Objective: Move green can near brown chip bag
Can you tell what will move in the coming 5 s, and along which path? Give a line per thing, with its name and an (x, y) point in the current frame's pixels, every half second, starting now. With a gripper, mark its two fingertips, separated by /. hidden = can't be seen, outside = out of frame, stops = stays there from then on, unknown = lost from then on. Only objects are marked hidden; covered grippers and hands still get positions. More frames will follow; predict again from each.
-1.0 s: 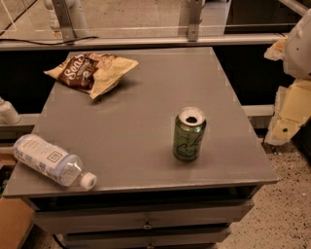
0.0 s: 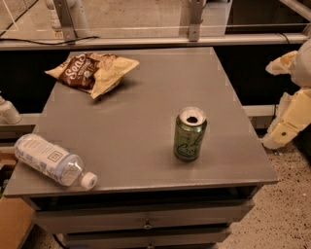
green can: (189, 134) (189, 134) (189, 134) (189, 134) (189, 134) (189, 134) (189, 134) (193, 127) (200, 115) (189, 111) (171, 102)
robot gripper: (268, 69)/(266, 144) (257, 82)/(253, 153) (241, 96)/(235, 163) (229, 100)/(220, 165) (216, 101)/(205, 162) (203, 108)/(191, 161) (192, 123)/(181, 150) (196, 119)/(186, 138) (202, 108)/(192, 125) (191, 104)/(182, 121) (173, 95)/(164, 110)

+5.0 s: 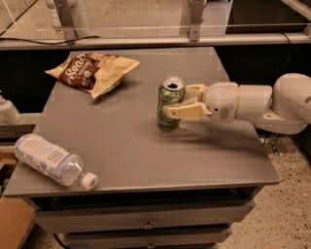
green can: (171, 102) (158, 86) (146, 71) (135, 74) (126, 77) (125, 77) (125, 77) (126, 77) stops
robot gripper: (173, 95)/(164, 110) (160, 80)/(151, 94) (147, 65)/(139, 79) (136, 67)/(128, 81) (127, 70)/(120, 83) (125, 70)/(118, 84) (125, 71)/(118, 84) (127, 69)/(119, 87) (135, 65)/(123, 94) (158, 62)/(144, 94) (181, 59)/(166, 94)

